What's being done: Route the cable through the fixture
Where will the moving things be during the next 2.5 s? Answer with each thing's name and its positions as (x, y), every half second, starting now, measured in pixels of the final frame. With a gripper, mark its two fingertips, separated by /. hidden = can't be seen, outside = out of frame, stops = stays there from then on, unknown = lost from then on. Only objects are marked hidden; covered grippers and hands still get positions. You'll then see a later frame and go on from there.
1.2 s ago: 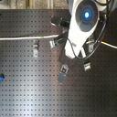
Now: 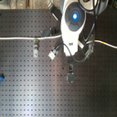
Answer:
white cable with colored marks: (61, 36) (61, 36) (60, 35) (59, 37) (59, 38) (58, 38)
robot's right gripper: (67, 36)/(67, 34) (67, 34)/(67, 33) (63, 33)/(62, 31) (59, 35)/(58, 33) (58, 35)/(57, 34) (56, 36)/(56, 35)

